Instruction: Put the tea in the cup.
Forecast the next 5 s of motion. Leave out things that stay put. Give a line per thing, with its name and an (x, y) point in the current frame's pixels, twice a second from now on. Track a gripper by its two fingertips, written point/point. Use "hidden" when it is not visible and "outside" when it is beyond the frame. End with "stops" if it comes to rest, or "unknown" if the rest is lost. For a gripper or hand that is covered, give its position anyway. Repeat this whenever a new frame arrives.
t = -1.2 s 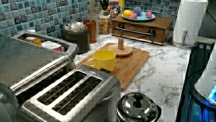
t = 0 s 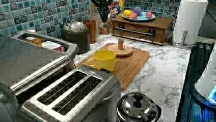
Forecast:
tea bag: (106, 25) (113, 42) (113, 48) (109, 48) hidden hidden hidden hidden hidden hidden hidden
black robot gripper: (104, 23)/(106, 22) (111, 40)/(113, 39) (110, 45)/(112, 45) (107, 46)/(109, 45) (103, 49)/(109, 48) (99, 50)/(112, 47) (95, 49)/(114, 45) (95, 48)/(113, 44) (94, 47)/(113, 43) (93, 46)/(112, 43) (93, 46)/(111, 43)

